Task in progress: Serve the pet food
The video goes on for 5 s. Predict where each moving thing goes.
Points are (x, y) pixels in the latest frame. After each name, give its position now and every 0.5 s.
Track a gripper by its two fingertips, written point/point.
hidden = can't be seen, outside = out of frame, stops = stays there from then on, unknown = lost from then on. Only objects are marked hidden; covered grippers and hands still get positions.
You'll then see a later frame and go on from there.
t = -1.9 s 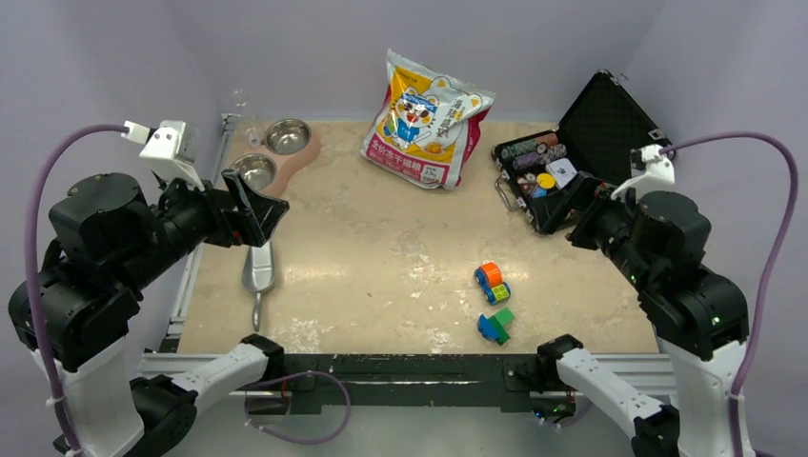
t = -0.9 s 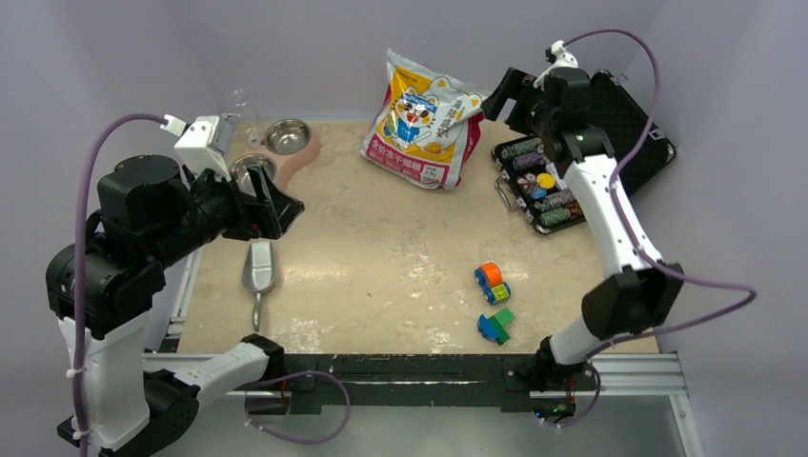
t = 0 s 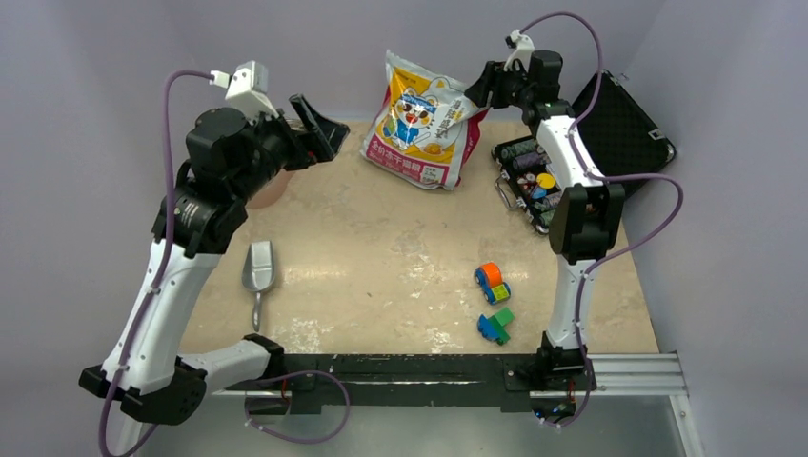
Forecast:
colorful pet food bag: (424, 125) (408, 149) (378, 183) (363, 216) (356, 240) stops
robot's left gripper: (310, 134)/(346, 127) (347, 151)/(362, 120) (344, 214)/(357, 182) (338, 248)/(344, 234) (337, 252)/(337, 252) (339, 243)/(339, 243) (340, 243)/(340, 243) (341, 241)/(341, 241) (344, 239)/(345, 237) (316, 256)/(323, 238) (332, 248)/(332, 247)
robot's right gripper: (463, 94)/(479, 92) (439, 120)/(439, 120) (397, 212)/(397, 212) (390, 259)/(390, 259) (381, 297)/(386, 291) (341, 277)/(350, 267) (341, 267)/(347, 258) (341, 264)/(349, 253) (351, 256)/(352, 255) stops

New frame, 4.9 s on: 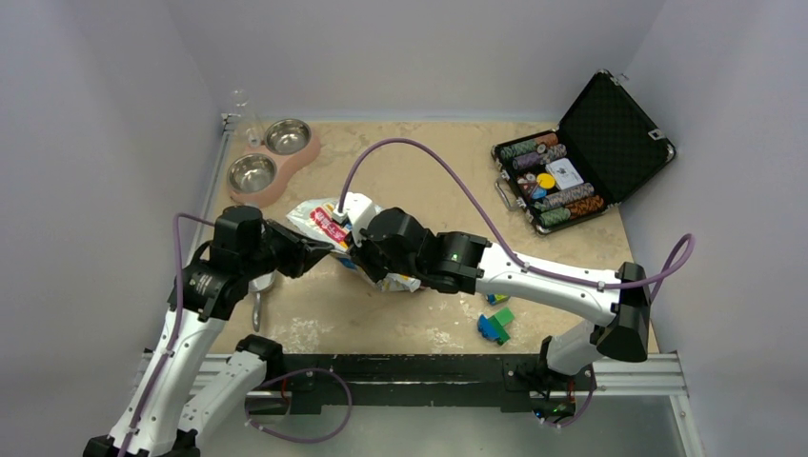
colorful pet food bag: (360, 245) (364, 244) (376, 242) (376, 242) (377, 241) (378, 239) (379, 238) stops
robot's left gripper: (331, 247)/(332, 246) (334, 243)/(334, 243) (340, 231)/(340, 231) (341, 231)/(341, 231) (341, 230)/(341, 230) (341, 230)/(341, 230) (345, 224)/(345, 224) (342, 227)/(345, 220) (347, 224)/(350, 215) (353, 216)/(353, 214) (357, 214)/(358, 212)
robot's right gripper: (353, 258)/(353, 258) (353, 263)/(361, 254) (344, 244)/(352, 235) (345, 241)/(352, 232) (346, 238)/(351, 232) (352, 229)/(352, 228) (357, 226)/(358, 224) (360, 218)/(360, 218) stops

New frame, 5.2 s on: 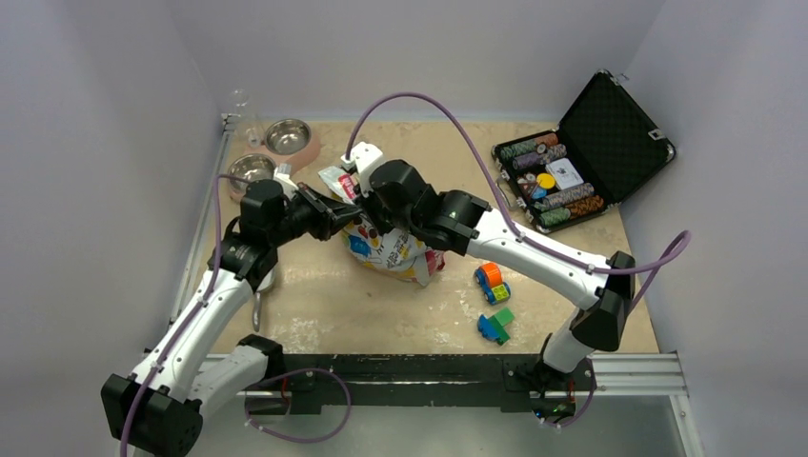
colorful pet food bag: (385, 234) (386, 235) (388, 235) (388, 235) (387, 238) (388, 246) (405, 224) (429, 176) (410, 214) (414, 218) (412, 229)
robot's left gripper: (361, 209)/(361, 209) (351, 221)/(351, 221) (354, 224)/(354, 224) (350, 227)/(350, 227) (353, 239)/(361, 225) (347, 253)/(347, 253) (365, 220)/(365, 220) (401, 148)/(401, 148) (318, 256)/(338, 245) (274, 296)/(299, 284) (254, 298)/(286, 275)
robot's right gripper: (367, 210)/(368, 210) (389, 189)/(389, 189) (386, 208)/(399, 197) (385, 200)/(386, 198) (378, 211)/(378, 211) (396, 189)/(396, 189) (417, 175)/(417, 175) (459, 116)/(459, 115) (397, 206)/(398, 206) (385, 216)/(385, 216) (395, 230)/(395, 229)

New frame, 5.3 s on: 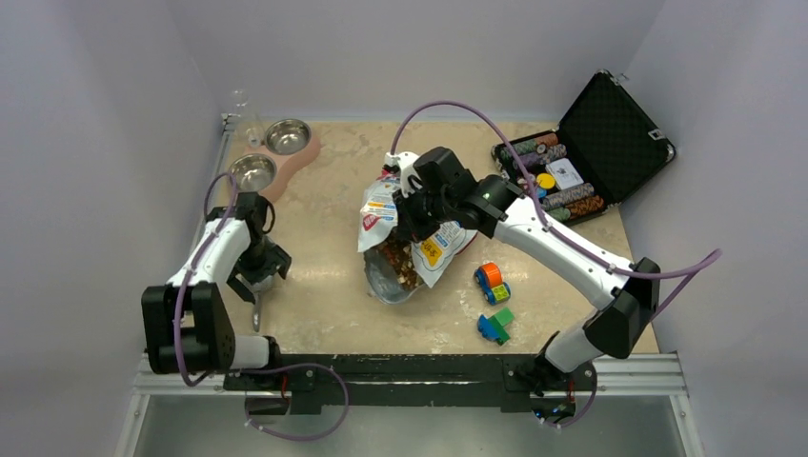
colorful pet food bag: (410, 236) (415, 242) (419, 249) (423, 253) (422, 251) stops
metal scoop: (259, 278) (258, 272) (257, 267) (264, 262) (310, 262) (334, 261) (334, 261) (333, 261) (333, 261) (336, 262) (327, 264)
robot's left gripper: (254, 302)/(281, 279) (284, 280)/(292, 274) (269, 268)/(295, 243) (230, 283)/(256, 259) (306, 267)/(308, 264) (312, 285)/(337, 261) (331, 297)/(344, 281) (341, 288)/(346, 279) (336, 289)/(342, 277) (347, 291)/(348, 288) (333, 284)/(337, 280)
robot's right gripper: (396, 237)/(396, 236) (410, 233)/(410, 233) (412, 236)/(413, 236) (418, 247)/(418, 246) (419, 244)/(419, 244) (415, 232)/(415, 232) (415, 234)/(416, 234) (415, 234)/(416, 234) (415, 235)/(415, 234) (415, 235)/(415, 234) (419, 229)/(419, 228)

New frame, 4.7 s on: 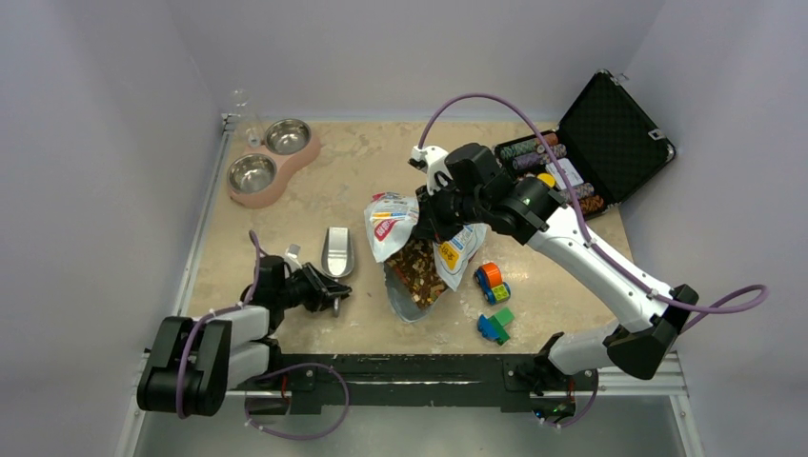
metal scoop: (337, 263) (322, 265) (327, 268) (358, 270) (380, 273) (394, 271) (401, 263) (398, 269) (409, 261) stops
robot's left gripper: (347, 293)/(349, 290) (319, 280)/(323, 276) (322, 315)/(326, 312) (343, 310)/(348, 309) (374, 300)/(380, 295) (396, 302)/(401, 297) (400, 294)/(405, 290) (388, 298)/(392, 295) (410, 283)/(414, 279) stops
robot's right gripper: (415, 234)/(416, 233) (419, 221)/(419, 221) (414, 204)/(415, 204) (407, 182)/(407, 182) (407, 206)/(408, 206) (406, 209)/(407, 209) (410, 217)/(411, 217) (413, 219)/(414, 219) (415, 219)/(415, 219) (428, 223)/(428, 223) (434, 213)/(434, 213)

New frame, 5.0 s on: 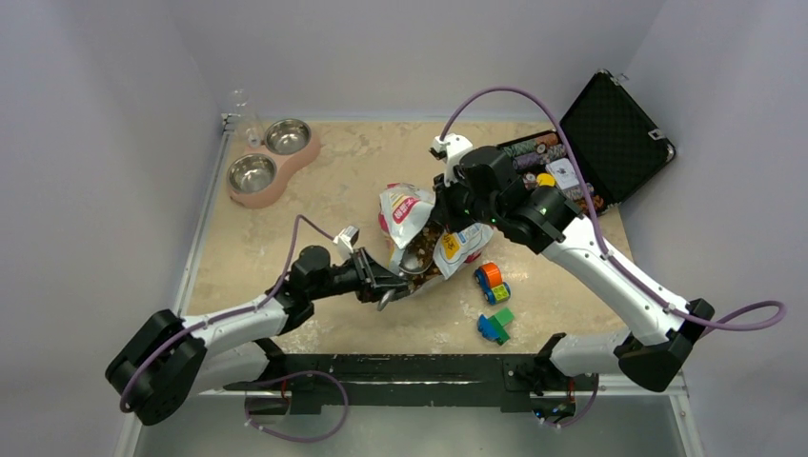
metal scoop: (410, 260) (408, 262) (404, 271) (400, 265) (399, 269) (393, 274) (387, 250) (353, 197) (312, 138) (294, 136) (287, 139)
robot's left gripper: (406, 283)/(407, 280) (399, 286)/(399, 283) (387, 300)/(388, 297) (393, 281)/(392, 276) (386, 292)/(386, 288) (375, 298)/(376, 295) (369, 285)/(370, 282) (363, 198)/(364, 193) (320, 157)/(320, 152) (283, 144)/(282, 139) (286, 149)/(285, 144)
robot's right gripper: (434, 213)/(435, 213) (435, 212)/(435, 212) (437, 205)/(437, 205) (435, 205)/(435, 205) (435, 205)/(435, 205) (438, 203)/(438, 203) (442, 202)/(443, 202) (457, 218)/(457, 218) (452, 219)/(452, 219) (438, 211)/(439, 211) (439, 210)/(439, 210)

